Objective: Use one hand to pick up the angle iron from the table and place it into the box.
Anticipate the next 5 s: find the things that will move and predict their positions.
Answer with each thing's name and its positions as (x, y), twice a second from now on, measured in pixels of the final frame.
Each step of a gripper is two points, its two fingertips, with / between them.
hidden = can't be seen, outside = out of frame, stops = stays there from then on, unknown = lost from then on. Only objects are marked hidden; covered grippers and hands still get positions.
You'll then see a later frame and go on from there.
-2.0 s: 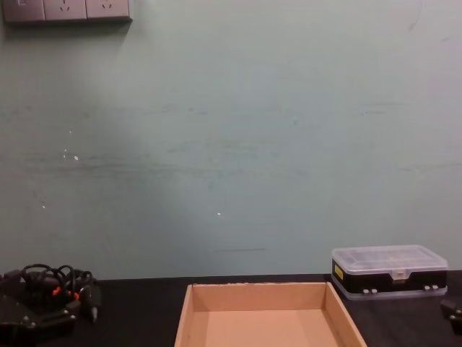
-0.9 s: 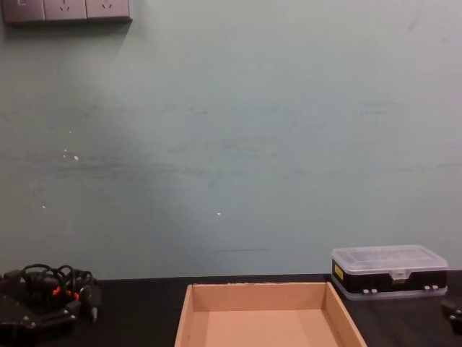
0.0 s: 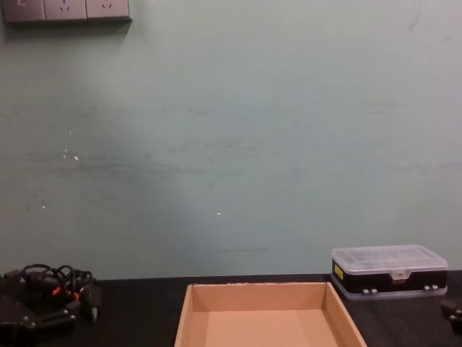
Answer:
right gripper: (453, 323)/(443, 307) (450, 322)/(434, 305) (455, 346)/(437, 340) outside outside outside outside outside outside outside (365, 321)/(386, 304)

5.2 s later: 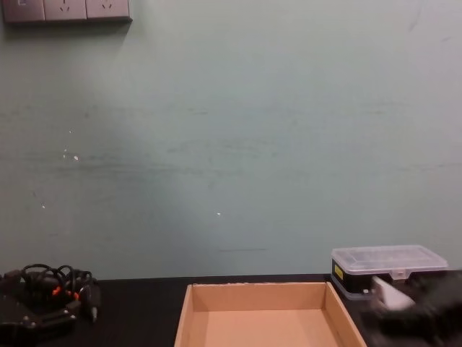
small silver angle bracket: (391, 309) (316, 264) (289, 287) (288, 303) (286, 312) (283, 319) stops
right gripper: (365, 321)/(386, 304) (292, 267)/(312, 254) (265, 290)/(286, 276) (265, 307)/(286, 291) (262, 311)/(290, 291) (259, 311)/(293, 286) (258, 307)/(295, 278) (271, 317)/(309, 282) (315, 341)/(356, 316) (350, 346)/(393, 346) outside

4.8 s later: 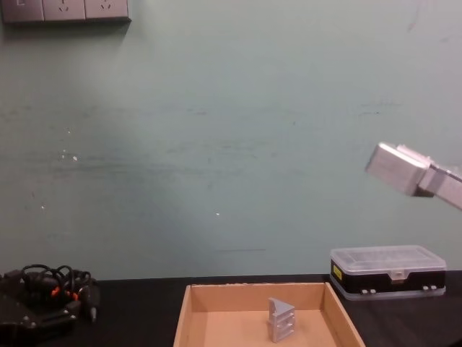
slotted silver angle bracket: hidden hidden hidden hidden hidden hidden hidden hidden (279, 324) (268, 323) (257, 323)
right gripper: outside outside outside outside outside outside outside outside (287, 302)/(295, 296) (273, 303)/(281, 297) (261, 304)/(269, 298)

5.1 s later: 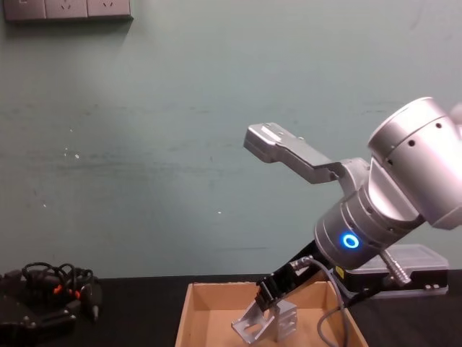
right gripper: (259, 304)/(267, 299) (257, 302)/(265, 297) (249, 307)/(269, 294) (241, 308)/(275, 286) (240, 312)/(284, 280) (261, 327)/(307, 289) (348, 333)/(375, 307) outside outside outside outside

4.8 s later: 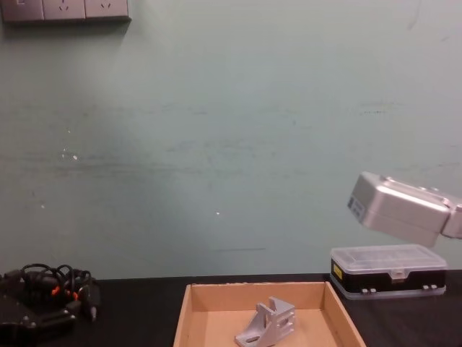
ribbed silver angle bracket: hidden hidden hidden hidden hidden hidden (297, 335) (292, 326) (284, 315) (287, 319) (292, 326)
right gripper: outside outside outside outside outside outside (292, 324)/(300, 313) (285, 315)/(293, 306) (277, 305)/(285, 296) (280, 309)/(287, 300) (285, 317)/(293, 308)

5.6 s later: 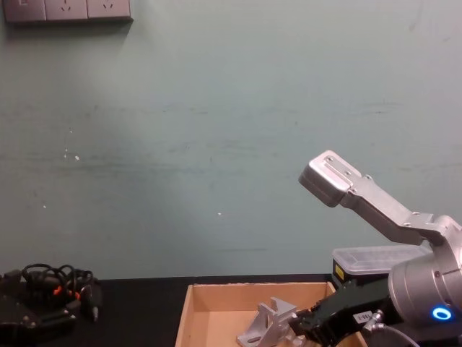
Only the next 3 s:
right gripper: (292, 326)/(299, 317) (286, 314)/(306, 296) (280, 303)/(313, 275) (276, 292)/(319, 257) (275, 286)/(321, 252) (275, 279)/(323, 246) (274, 275)/(324, 243)

